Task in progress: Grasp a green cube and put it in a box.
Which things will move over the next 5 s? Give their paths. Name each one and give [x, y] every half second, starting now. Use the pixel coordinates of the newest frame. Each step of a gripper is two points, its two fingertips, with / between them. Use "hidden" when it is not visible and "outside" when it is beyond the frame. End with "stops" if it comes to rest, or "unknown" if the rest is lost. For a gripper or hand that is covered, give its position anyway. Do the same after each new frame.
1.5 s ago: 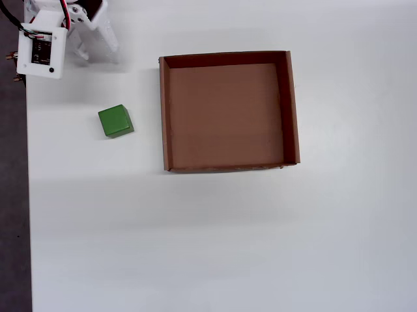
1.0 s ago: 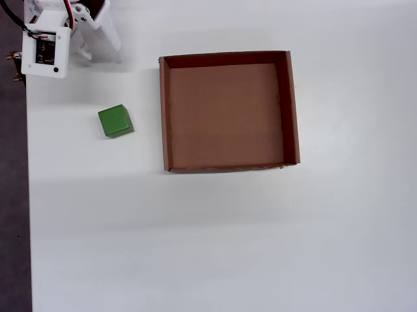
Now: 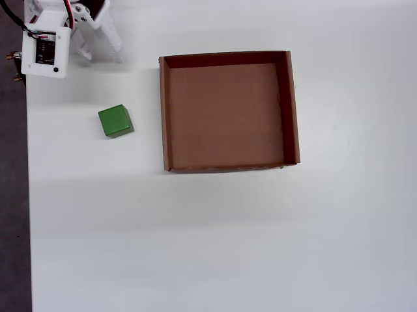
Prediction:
green cube: [116, 121] [116, 121] [116, 121] [116, 121] [116, 121] [116, 121] [116, 121] [116, 121] [114, 121] [112, 122] [118, 111]
gripper: [86, 52]/[97, 57] [73, 66]/[85, 72] [78, 87]/[94, 93] [79, 89]/[105, 93] [85, 119]/[111, 122] [92, 128]/[118, 128] [96, 138]/[121, 139] [102, 138]/[126, 138] [102, 139]/[115, 139] [101, 140]/[109, 140] [100, 133]/[108, 133]

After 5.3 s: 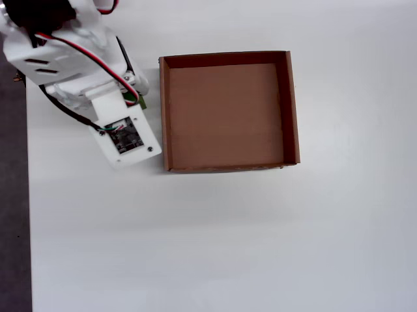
green cube: [127, 97] [165, 95] [195, 95] [206, 95] stops
gripper: [112, 117]/[121, 116] [158, 90]/[167, 87] [189, 118]/[197, 114] [208, 106]/[215, 102] [209, 103]/[216, 99] [208, 104]/[215, 100] [171, 98]/[186, 93] [79, 50]/[93, 55] [69, 47]/[80, 54] [62, 51]/[71, 60] [62, 51]/[71, 60]

